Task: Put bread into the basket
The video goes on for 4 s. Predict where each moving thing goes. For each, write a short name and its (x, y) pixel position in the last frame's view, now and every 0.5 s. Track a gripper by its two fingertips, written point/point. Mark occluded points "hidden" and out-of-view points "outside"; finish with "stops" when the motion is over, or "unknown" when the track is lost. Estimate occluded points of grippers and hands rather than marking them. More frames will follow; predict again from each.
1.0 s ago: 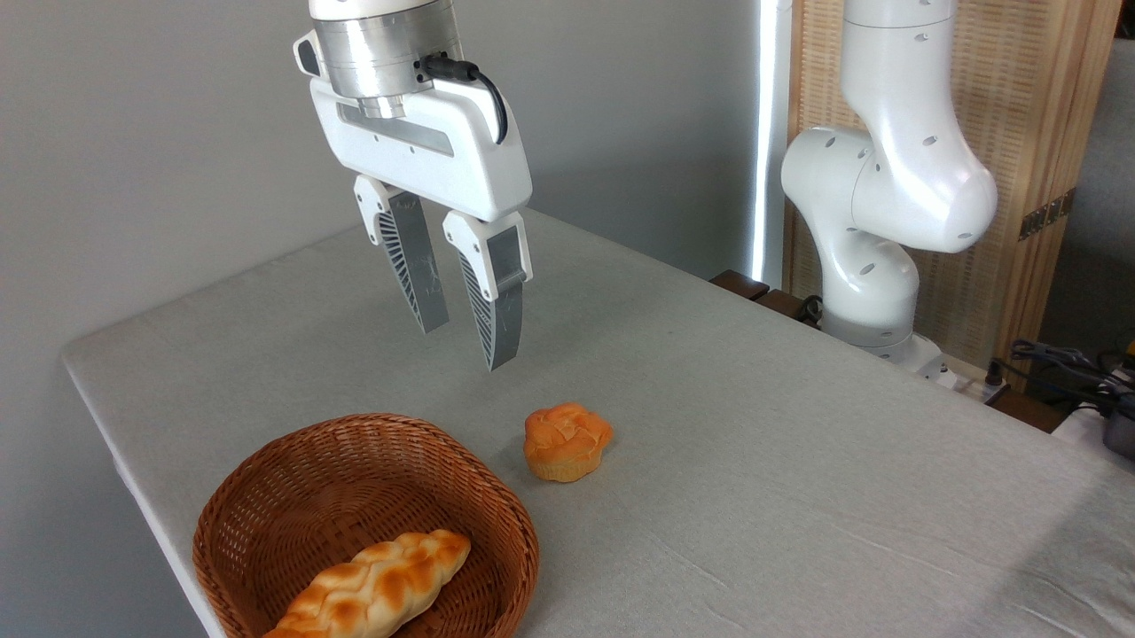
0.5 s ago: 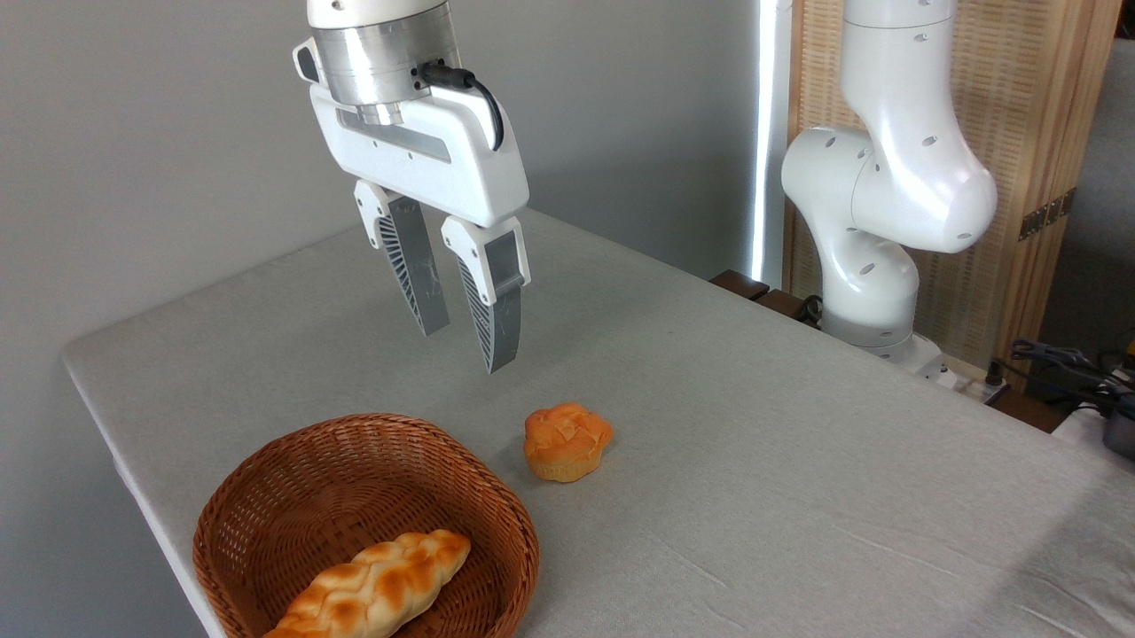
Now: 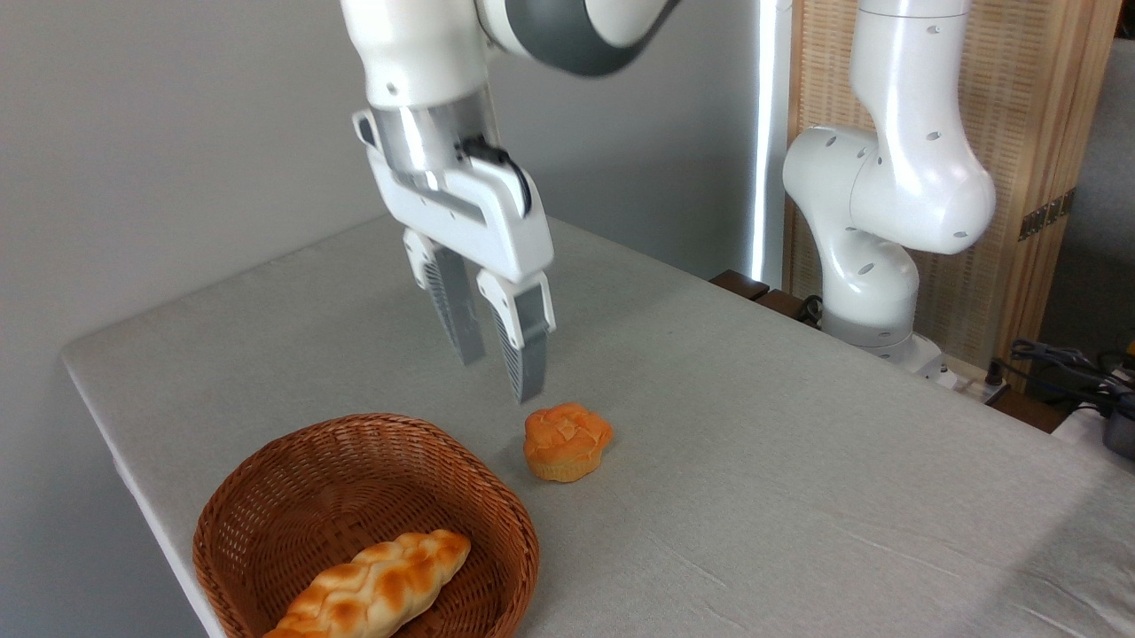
round orange bread roll: (567, 441) (567, 441) (569, 440) (571, 440) (490, 456) (409, 472) (360, 491) (361, 514) (362, 523)
robot gripper: (474, 362)/(530, 399) (543, 418)/(584, 450) (552, 423)/(581, 446) (560, 427)/(578, 441) (485, 442)/(496, 460) (409, 457)/(414, 478) (365, 443)/(378, 471) (368, 385)/(408, 426) (392, 334)/(453, 375)

